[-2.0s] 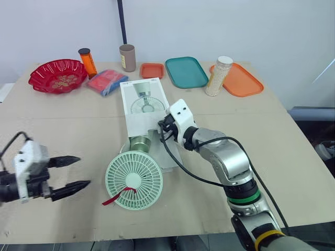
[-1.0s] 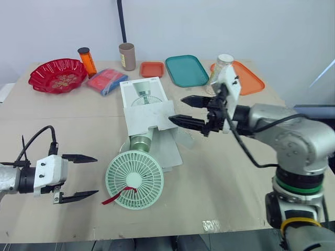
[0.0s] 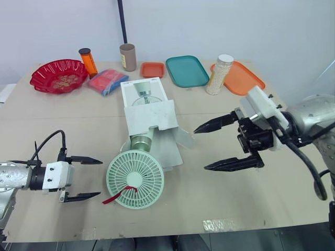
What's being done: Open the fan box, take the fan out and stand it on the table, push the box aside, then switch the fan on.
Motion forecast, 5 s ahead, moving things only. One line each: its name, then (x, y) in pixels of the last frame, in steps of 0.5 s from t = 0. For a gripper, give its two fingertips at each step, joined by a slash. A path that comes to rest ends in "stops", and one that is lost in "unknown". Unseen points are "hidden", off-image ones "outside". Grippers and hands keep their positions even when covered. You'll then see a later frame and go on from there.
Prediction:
mint green desk fan: (136, 168) (137, 168) (138, 167) (141, 166) (144, 165) (149, 157) (151, 156) (153, 153) (152, 153) (145, 157) (131, 157)
white cardboard fan box: (150, 124) (150, 124) (151, 124) (151, 124) (152, 124) (153, 124) (154, 124) (153, 125) (149, 128) (143, 131) (142, 132)
left gripper: (103, 163)/(101, 193) (110, 159)/(106, 185) (116, 155)/(111, 177) (126, 157)/(120, 175) (136, 158)/(129, 173) (138, 157)/(135, 167) (139, 156)/(136, 165) (139, 150)/(136, 163) (136, 145)/(133, 163) (127, 148)/(126, 168) (111, 150)/(116, 171)
right gripper: (193, 132)/(204, 168) (193, 131)/(203, 166) (192, 130)/(202, 164) (191, 131)/(200, 166) (189, 132)/(198, 167) (189, 132)/(197, 168) (188, 134)/(196, 169) (189, 131)/(195, 165) (196, 121)/(198, 153) (201, 113)/(202, 144) (197, 117)/(198, 149)

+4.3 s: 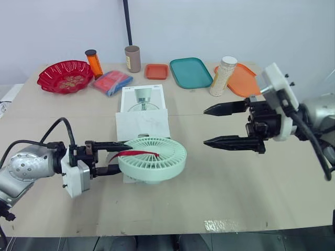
mint green desk fan: (150, 156) (137, 157) (123, 157) (110, 158) (80, 142) (50, 126) (44, 117) (55, 114) (63, 114) (66, 114) (69, 115)
left gripper: (133, 147)/(130, 167) (118, 149)/(120, 170) (102, 151)/(110, 172) (87, 153)/(99, 174) (52, 140)/(68, 155) (18, 127)/(36, 136) (12, 118)/(32, 126) (26, 113)/(46, 122) (37, 116)/(58, 122) (43, 118)/(63, 122) (48, 120)/(67, 123)
right gripper: (203, 112)/(203, 142) (199, 116)/(200, 147) (195, 120)/(196, 152) (191, 123)/(193, 157) (186, 126)/(190, 161) (182, 129)/(188, 164) (179, 130)/(186, 166) (177, 129)/(185, 166) (176, 129)/(183, 166) (174, 121)/(177, 156) (172, 102)/(166, 133)

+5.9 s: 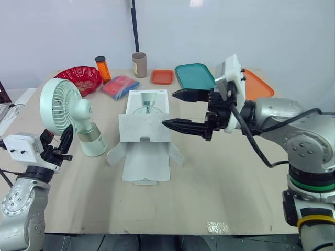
mint green desk fan: (71, 117) (73, 117) (54, 121) (57, 119) stops
left gripper: (53, 123)/(71, 124) (56, 123)/(74, 122) (78, 151)/(98, 151) (69, 149)/(91, 149) (65, 159)/(87, 162) (75, 168)/(95, 183) (93, 155)/(109, 178) (105, 143)/(122, 166) (124, 133)/(141, 155) (126, 134)/(143, 155) (128, 134)/(146, 156)
right gripper: (171, 95)/(161, 122) (171, 96)/(161, 123) (170, 97)/(161, 124) (170, 100)/(161, 127) (170, 106)/(162, 134) (175, 120)/(164, 145) (178, 129)/(164, 150) (172, 131)/(158, 146) (166, 133)/(158, 140) (167, 130)/(162, 135) (173, 127)/(168, 132)

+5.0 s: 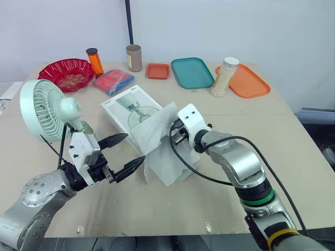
white cardboard fan box: (150, 135) (179, 138) (208, 141) (238, 147) (268, 150) (272, 150) stops
left gripper: (128, 134)/(146, 156) (134, 135)/(148, 159) (143, 139)/(153, 166) (153, 140)/(161, 168) (154, 142)/(162, 170) (154, 144)/(162, 171) (154, 147)/(161, 175) (143, 152)/(152, 178) (126, 158)/(140, 181) (109, 164)/(128, 183) (55, 165)/(86, 175)
right gripper: (173, 127)/(168, 132) (203, 134)/(198, 140) (239, 142)/(234, 150) (272, 148)/(267, 155) (301, 155)/(295, 163) (307, 151)/(292, 164) (321, 157)/(297, 175) (298, 154)/(274, 177) (247, 140)/(231, 166) (196, 127)/(189, 155) (181, 123)/(177, 152)

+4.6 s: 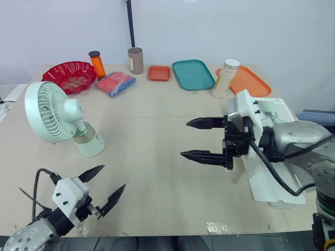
mint green desk fan: (61, 119) (63, 118) (63, 118) (61, 118) (63, 118) (63, 118) (63, 118) (63, 118) (67, 117) (85, 113) (103, 109)
left gripper: (105, 165)/(126, 184) (42, 165)/(76, 173) (32, 134)/(68, 138) (38, 125)/(76, 124) (43, 120)/(71, 119) (45, 120)/(70, 119) (45, 121)/(69, 120) (44, 121)/(67, 121) (47, 120)/(69, 120) (65, 114)/(86, 115) (83, 108)/(104, 110)
right gripper: (186, 124)/(180, 153) (180, 123)/(176, 152) (172, 125)/(167, 155) (169, 129)/(163, 159) (169, 127)/(163, 158) (169, 127)/(163, 157) (169, 128)/(163, 158) (169, 129)/(164, 158) (169, 128)/(163, 157) (166, 121)/(156, 146) (162, 114)/(150, 136)

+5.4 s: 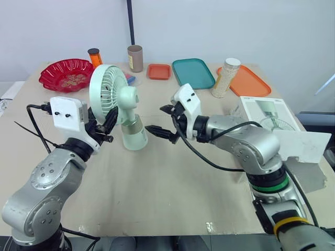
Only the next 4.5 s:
mint green desk fan: (118, 106) (123, 108) (124, 108) (124, 109) (124, 109) (123, 109) (122, 109) (123, 109) stops
left gripper: (97, 103)/(117, 106) (102, 104)/(122, 107) (103, 104)/(123, 107) (102, 105)/(122, 108) (102, 105)/(122, 108) (101, 105)/(121, 108) (100, 106)/(121, 109) (86, 96)/(116, 103) (36, 77)/(72, 85) (52, 99)/(81, 113)
right gripper: (160, 108)/(145, 127) (146, 110)/(137, 120) (140, 111)/(132, 119) (138, 112)/(130, 120) (137, 112)/(129, 120) (136, 113)/(129, 119) (135, 113)/(129, 119) (135, 114)/(129, 119) (137, 114)/(131, 120) (139, 112)/(132, 118)

